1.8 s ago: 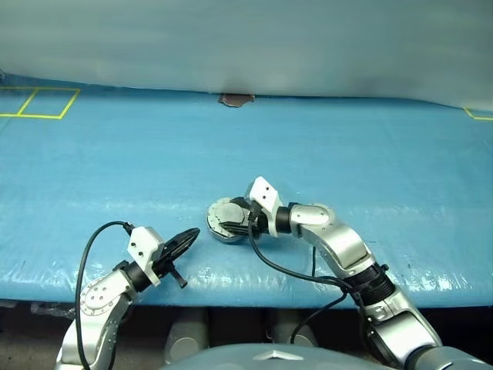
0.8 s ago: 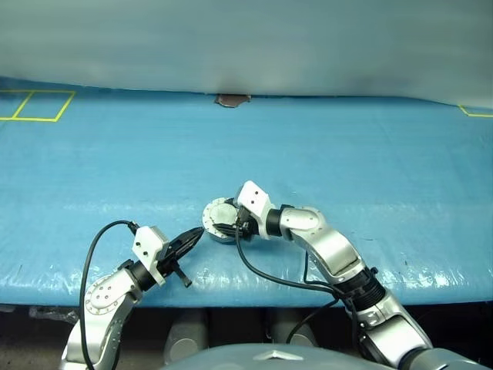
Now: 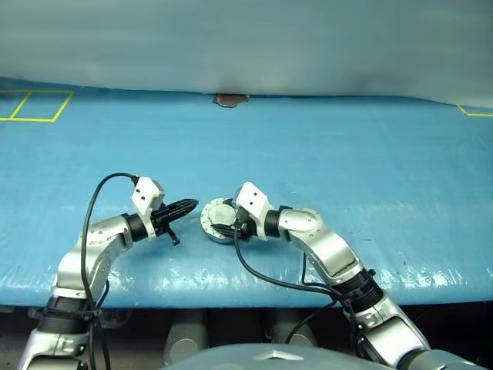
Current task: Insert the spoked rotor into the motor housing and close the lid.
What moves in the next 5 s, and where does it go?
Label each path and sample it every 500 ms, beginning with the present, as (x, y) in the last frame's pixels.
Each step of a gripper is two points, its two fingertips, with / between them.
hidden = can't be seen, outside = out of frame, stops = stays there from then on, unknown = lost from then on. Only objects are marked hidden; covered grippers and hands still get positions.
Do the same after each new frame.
round gray lid: (222, 217) (223, 217) (225, 218) (228, 220) (229, 221) (229, 222) (228, 222) (224, 224) (221, 226) (220, 227) (220, 220)
round gray motor housing: (223, 223) (223, 223) (225, 224) (229, 225) (229, 226) (229, 227) (228, 228) (225, 229) (221, 231) (221, 233) (221, 225)
left gripper: (198, 200)/(197, 203) (207, 203)/(207, 207) (211, 208)/(210, 211) (215, 209)/(213, 212) (216, 210)/(214, 213) (216, 211)/(215, 214) (216, 212)/(215, 215) (213, 212)/(212, 215) (210, 212)/(209, 216) (210, 211)/(208, 215) (198, 206)/(197, 211)
right gripper: (211, 225)/(223, 202) (212, 226)/(223, 202) (213, 226)/(225, 203) (224, 237)/(240, 207) (235, 235)/(241, 214) (246, 232)/(243, 221) (248, 231)/(242, 217) (244, 235)/(236, 219) (239, 239)/(233, 227) (238, 241)/(232, 230) (239, 235)/(233, 224)

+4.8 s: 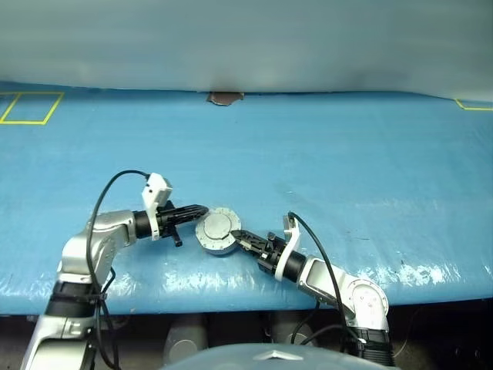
round gray lid: (218, 228) (224, 207) (215, 176) (199, 193) (191, 207) (182, 199) (178, 179) (175, 160) (166, 153) (171, 152) (175, 150)
round gray motor housing: (219, 234) (225, 212) (216, 180) (200, 197) (192, 211) (183, 202) (179, 183) (175, 164) (167, 158) (171, 158) (176, 156)
left gripper: (208, 208)/(206, 212) (184, 203)/(183, 209) (189, 195)/(191, 213) (191, 195)/(197, 214) (197, 197)/(199, 218) (189, 189)/(190, 209) (187, 170)/(188, 187) (185, 150)/(187, 166) (167, 150)/(168, 161) (159, 186)/(177, 196) (166, 204)/(196, 217)
right gripper: (236, 243)/(230, 232) (242, 224)/(237, 211) (233, 194)/(229, 182) (219, 208)/(214, 196) (214, 220)/(209, 210) (222, 223)/(218, 217) (226, 225)/(234, 216) (231, 228)/(249, 215) (232, 232)/(257, 218) (240, 224)/(267, 210) (251, 224)/(278, 209)

